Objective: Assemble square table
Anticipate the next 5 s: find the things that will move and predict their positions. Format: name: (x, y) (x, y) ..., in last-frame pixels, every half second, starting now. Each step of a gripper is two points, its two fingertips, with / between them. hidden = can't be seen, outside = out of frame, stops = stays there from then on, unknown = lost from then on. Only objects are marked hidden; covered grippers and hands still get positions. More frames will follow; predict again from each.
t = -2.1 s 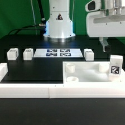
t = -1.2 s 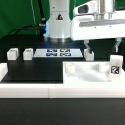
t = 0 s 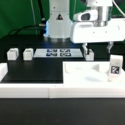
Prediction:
white table leg: (89, 55) (89, 55) (89, 55) (89, 55) (89, 55) (89, 55) (88, 54) (87, 49) (86, 40) (85, 35) (79, 30)
gripper: (89, 54)/(105, 53) (83, 55)/(99, 54) (83, 53)/(100, 52) (83, 53)/(100, 52) (80, 52)/(96, 53) (82, 53)/(94, 53) (84, 53)/(91, 53) (83, 52)/(90, 53) (82, 35)/(90, 34) (81, 38)/(89, 37) (74, 27)/(84, 26)

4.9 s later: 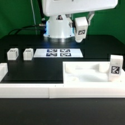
white table leg: (80, 29) (75, 33) (63, 39) (64, 48) (70, 56) (74, 63) (73, 65) (71, 66) stops
gripper: (74, 27)/(84, 26) (70, 29)/(80, 28) (55, 34)/(66, 35) (58, 41)/(69, 42) (68, 53)/(79, 53) (67, 57)/(78, 57) (66, 60)/(77, 60) (62, 61)/(81, 61) (60, 61)/(83, 61) (59, 60)/(83, 60) (60, 59)/(85, 55)

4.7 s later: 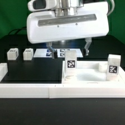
gripper: (58, 58)/(82, 55) (61, 62)/(85, 58) (58, 67)/(81, 65) (66, 66)/(76, 67) (66, 67)/(75, 69) (71, 67)/(76, 70) (70, 65)/(78, 69) (62, 65)/(86, 66) (66, 66)/(77, 65) (66, 66)/(76, 67) (67, 65)/(70, 68)

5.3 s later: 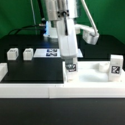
gripper: (69, 65)/(70, 68) (63, 63)/(79, 67) (59, 65)/(81, 66) (54, 67)/(79, 65) (61, 66)/(72, 66) (66, 66)/(72, 68) (73, 66)/(73, 70) (68, 62)/(82, 68) (62, 65)/(85, 68) (62, 68)/(79, 69) (66, 68)/(73, 70)

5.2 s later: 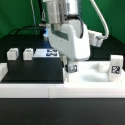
gripper: (66, 68)/(70, 71) (71, 67)/(69, 71) (72, 62)/(77, 68) (68, 63)/(84, 68) (61, 66)/(81, 68) (66, 66)/(75, 68) (67, 65)/(70, 68) (72, 65)/(68, 69) (73, 63)/(75, 70) (67, 64)/(79, 70) (66, 68)/(81, 71)

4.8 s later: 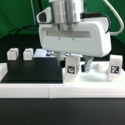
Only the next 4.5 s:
white square tabletop: (93, 74) (94, 74) (93, 72) (94, 71) (94, 72) (93, 73) stops
gripper: (64, 67)/(84, 71) (69, 68)/(76, 70) (69, 68)/(70, 71) (74, 67)/(71, 72) (76, 66)/(68, 74) (84, 49)/(75, 57) (84, 48)/(76, 56) (83, 49)/(77, 56) (79, 47)/(85, 51) (74, 48)/(87, 51)

